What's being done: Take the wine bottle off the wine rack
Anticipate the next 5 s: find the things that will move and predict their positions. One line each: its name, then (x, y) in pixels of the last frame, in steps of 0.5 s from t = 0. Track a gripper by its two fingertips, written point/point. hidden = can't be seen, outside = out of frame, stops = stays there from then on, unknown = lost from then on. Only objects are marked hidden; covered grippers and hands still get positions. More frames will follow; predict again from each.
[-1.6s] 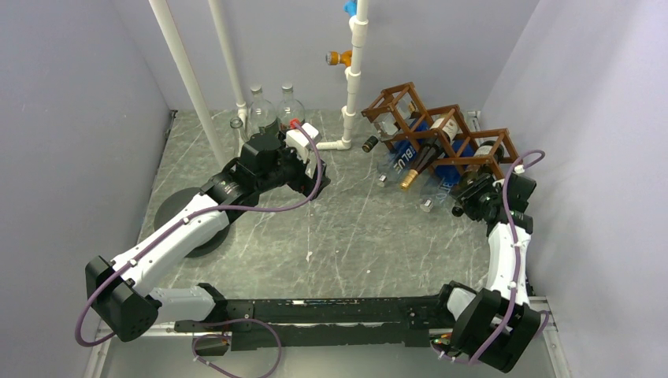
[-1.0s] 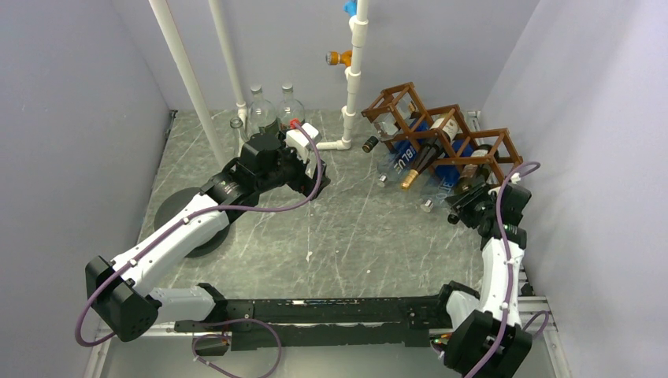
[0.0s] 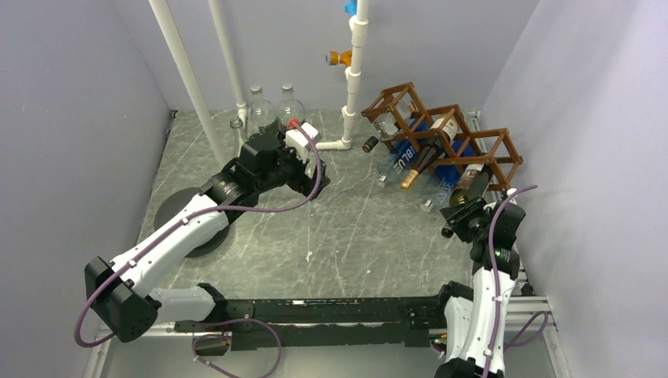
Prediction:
dark green wine bottle: (467, 193) (465, 196) (463, 200) (462, 201) (462, 202) (454, 197) (448, 189) (439, 181) (417, 182) (391, 187) (368, 192)
robot's left gripper: (305, 160)/(329, 180) (305, 160)/(329, 180) (305, 160)/(329, 180) (305, 160)/(329, 180) (305, 160)/(329, 180) (306, 160)/(329, 180) (306, 160)/(329, 181) (309, 163)/(331, 184) (312, 166)/(333, 187) (316, 167)/(335, 192) (319, 186)/(328, 220)
robot's right gripper: (443, 209)/(448, 216) (440, 215)/(446, 222) (438, 219)/(444, 226) (437, 222)/(443, 229) (436, 223)/(442, 230) (432, 226)/(437, 233) (427, 217)/(433, 221) (421, 216)/(427, 219) (409, 211)/(415, 212) (396, 217)/(402, 215) (378, 226)/(384, 224)

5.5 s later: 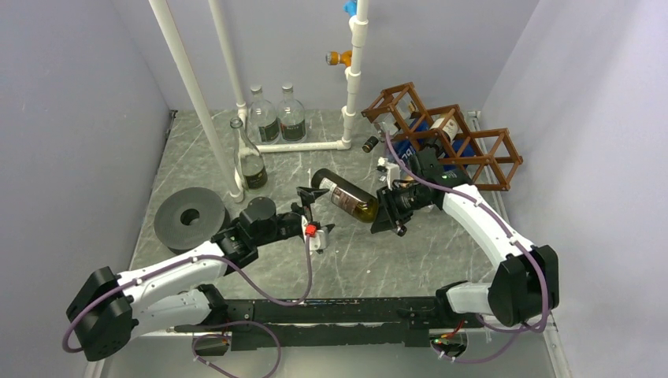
dark green wine bottle: (353, 199) (348, 213) (350, 216) (352, 217) (352, 220) (348, 226) (341, 227) (338, 227) (338, 225) (341, 222) (343, 222)
robot's left gripper: (329, 191)/(334, 224) (337, 201)/(338, 233) (347, 202)/(346, 233) (348, 197)/(347, 227) (348, 203)/(347, 227) (338, 214)/(339, 239) (334, 215)/(338, 241) (332, 216)/(341, 241) (335, 218)/(345, 242) (338, 215)/(349, 239) (340, 216)/(351, 239)
robot's right gripper: (371, 230)/(376, 227) (371, 239)/(376, 235) (372, 240)/(376, 235) (371, 241)/(376, 236) (372, 241)/(377, 237) (366, 243)/(375, 232) (367, 226)/(373, 209) (372, 222)/(366, 192) (373, 229)/(360, 196) (366, 223)/(355, 194) (359, 215)/(352, 195)

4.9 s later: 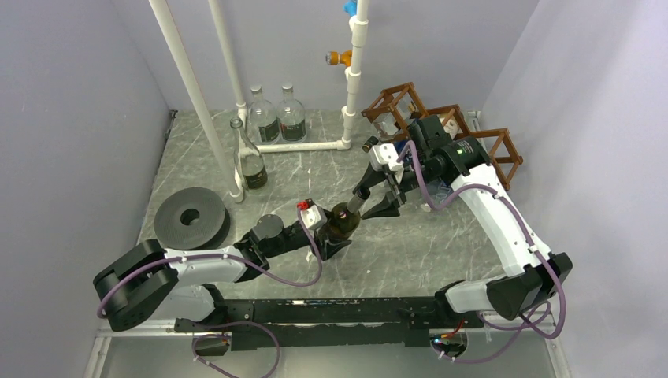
dark green wine bottle: (342, 221) (343, 222) (348, 219) (359, 215) (350, 210) (357, 213) (348, 210) (340, 207) (328, 196) (319, 160) (320, 142)
robot's left gripper: (340, 217)/(350, 240) (341, 217)/(351, 241) (341, 217)/(352, 239) (333, 203)/(349, 229) (333, 191)/(352, 215) (348, 175)/(366, 195) (362, 183)/(367, 188) (352, 181)/(358, 188) (330, 168)/(337, 173) (321, 129)/(329, 133) (321, 110)/(329, 113)
robot's right gripper: (361, 217)/(353, 194) (356, 210)/(353, 199) (352, 202)/(350, 192) (352, 192)/(351, 183) (352, 187)/(353, 178) (352, 188)/(354, 179) (351, 185)/(353, 177) (354, 193)/(358, 167) (379, 204)/(382, 174) (393, 213)/(400, 186) (400, 212)/(408, 185)

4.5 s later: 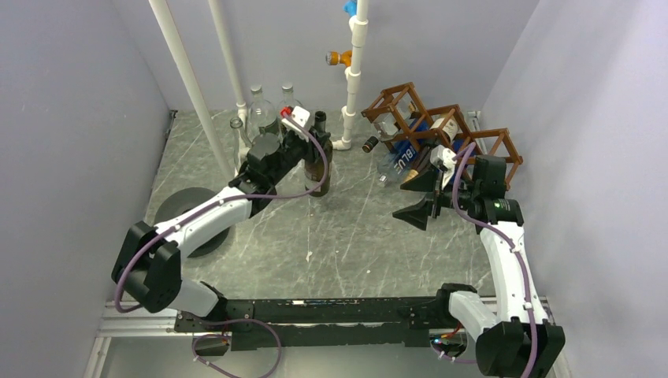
dark green wine bottle: (318, 160) (320, 142) (322, 123) (322, 115) (322, 113) stops
robot's left gripper: (321, 128)/(328, 133) (321, 110)/(329, 113) (321, 97)/(329, 100) (325, 81)/(333, 84) (322, 81)/(330, 83) (320, 85)/(328, 87) (318, 87)/(328, 89) (308, 80)/(331, 84) (296, 89)/(326, 93) (298, 113)/(326, 119) (301, 143)/(327, 146)
robot's right gripper: (393, 213)/(401, 186) (400, 212)/(408, 185) (400, 212)/(408, 185) (400, 213)/(408, 186) (400, 213)/(407, 186) (400, 213)/(408, 186) (400, 213)/(408, 186) (400, 213)/(408, 186) (400, 215)/(408, 186) (404, 214)/(414, 187) (408, 212)/(419, 186)

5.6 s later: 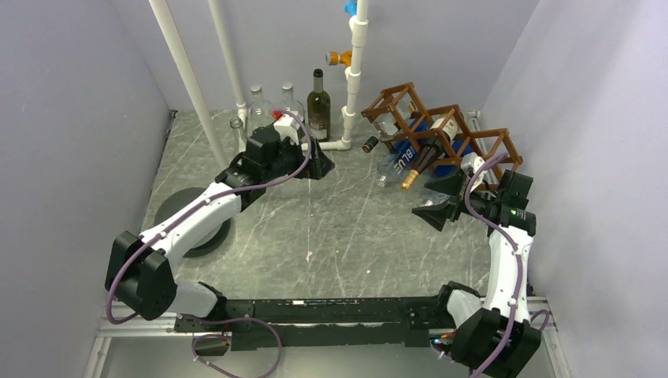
robot's left gripper: (309, 161)/(333, 165) (328, 159)/(351, 165) (341, 148)/(363, 151) (352, 143)/(373, 146) (362, 137)/(381, 140) (367, 137)/(385, 138) (375, 136)/(391, 137) (377, 137)/(388, 137) (375, 142)/(382, 143) (370, 148)/(377, 149) (369, 148)/(376, 149)
robot's right gripper: (413, 208)/(425, 184) (421, 198)/(434, 177) (429, 180)/(446, 162) stops

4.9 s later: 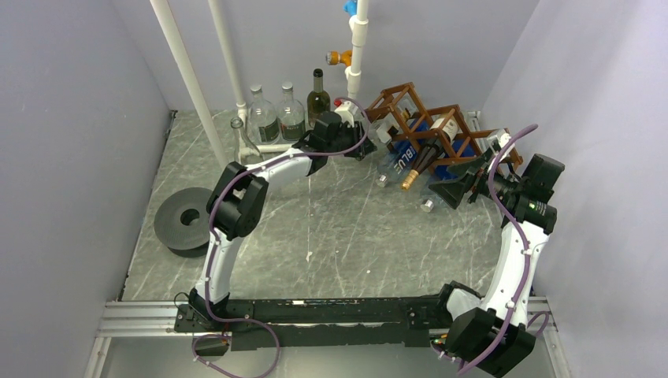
clear square bottle with black cap: (383, 132) (383, 132) (383, 132) (383, 132) (383, 132) (382, 133) (380, 136) (375, 141) (369, 146) stops
robot's left gripper: (369, 148)/(376, 149) (371, 147)/(378, 148) (371, 147)/(380, 147) (372, 146)/(381, 145) (373, 146)/(382, 146) (376, 147)/(382, 146) (373, 149)/(380, 149) (363, 159)/(369, 159) (356, 166)/(362, 167) (352, 169)/(358, 170) (352, 170)/(358, 171)
robot's right gripper: (430, 183)/(447, 167) (431, 183)/(448, 167) (431, 184)/(448, 167) (431, 184)/(448, 167) (431, 184)/(448, 167) (431, 184)/(448, 167) (431, 184)/(448, 167) (431, 184)/(448, 167) (431, 185)/(448, 168) (429, 186)/(445, 168) (403, 181)/(413, 150)

